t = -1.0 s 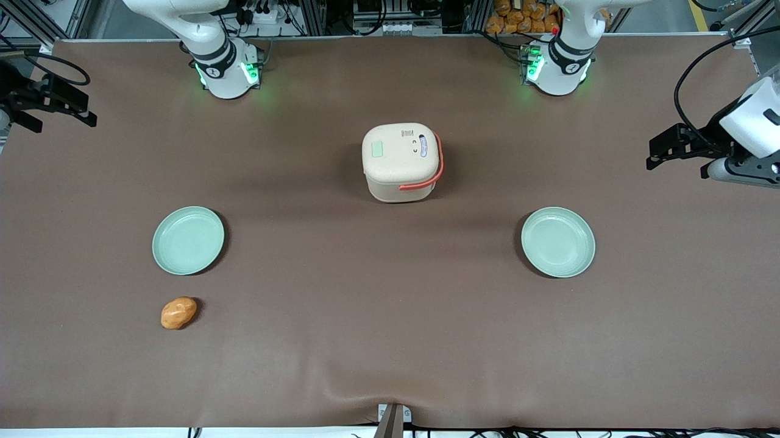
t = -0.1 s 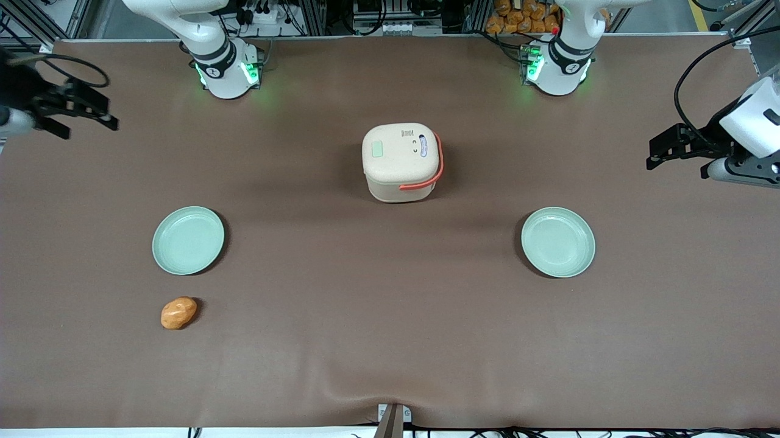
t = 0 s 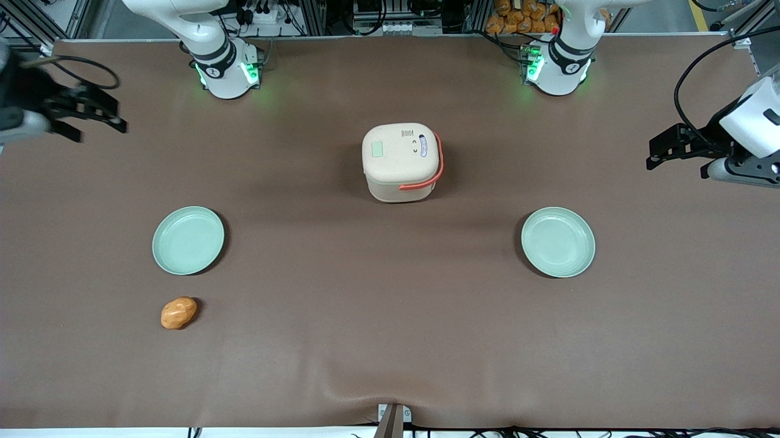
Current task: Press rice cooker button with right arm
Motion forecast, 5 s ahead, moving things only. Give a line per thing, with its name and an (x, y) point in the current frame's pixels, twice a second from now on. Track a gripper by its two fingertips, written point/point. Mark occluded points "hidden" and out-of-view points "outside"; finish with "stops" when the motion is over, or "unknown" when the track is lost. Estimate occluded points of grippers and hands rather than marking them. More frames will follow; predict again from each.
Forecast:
gripper: (83, 138)/(126, 128) (220, 136)/(226, 134) (307, 152)/(307, 152) (354, 166)/(354, 166) (374, 147)/(374, 147) (374, 146)/(374, 146) (372, 146)/(372, 146) (374, 150)/(374, 150) (376, 152)/(376, 152) (371, 149)/(372, 149) (307, 143)/(325, 145)

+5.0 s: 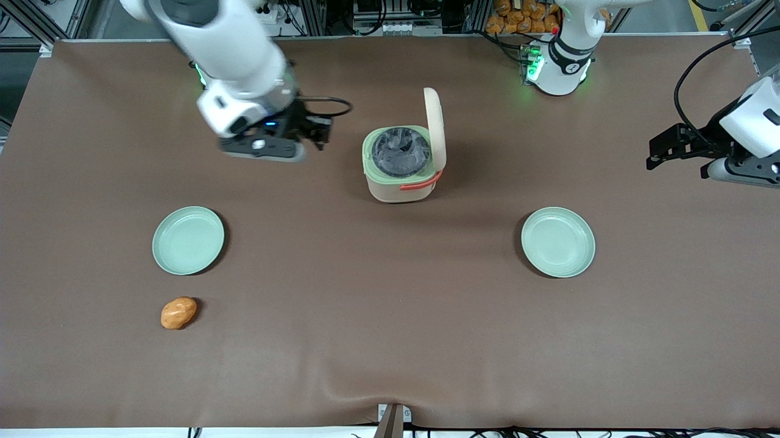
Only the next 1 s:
gripper: (297, 145)/(319, 147) (148, 163)/(196, 162) (80, 163)/(128, 161)

